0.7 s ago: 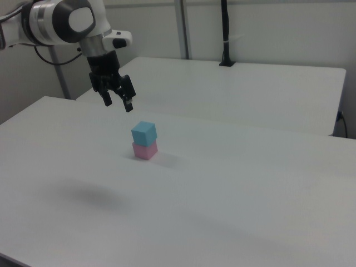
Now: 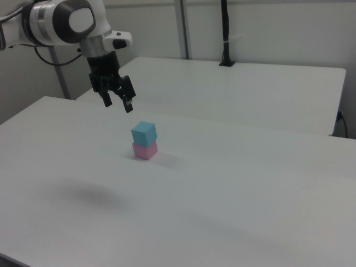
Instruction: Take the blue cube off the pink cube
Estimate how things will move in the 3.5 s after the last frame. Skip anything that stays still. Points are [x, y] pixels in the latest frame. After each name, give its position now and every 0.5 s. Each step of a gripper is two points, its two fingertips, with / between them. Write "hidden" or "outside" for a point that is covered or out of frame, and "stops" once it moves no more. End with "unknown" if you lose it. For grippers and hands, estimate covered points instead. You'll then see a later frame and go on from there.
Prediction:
blue cube: [144, 133] [144, 133] [144, 133] [153, 134] [162, 134] [171, 140] [179, 150] [187, 160]
gripper: [129, 110]/[109, 105] [142, 117]/[123, 111] [149, 135]/[131, 129] [149, 135]/[134, 130] [153, 129]/[142, 125] [189, 153]/[177, 149] [188, 143]/[168, 139] [137, 115]/[119, 111]

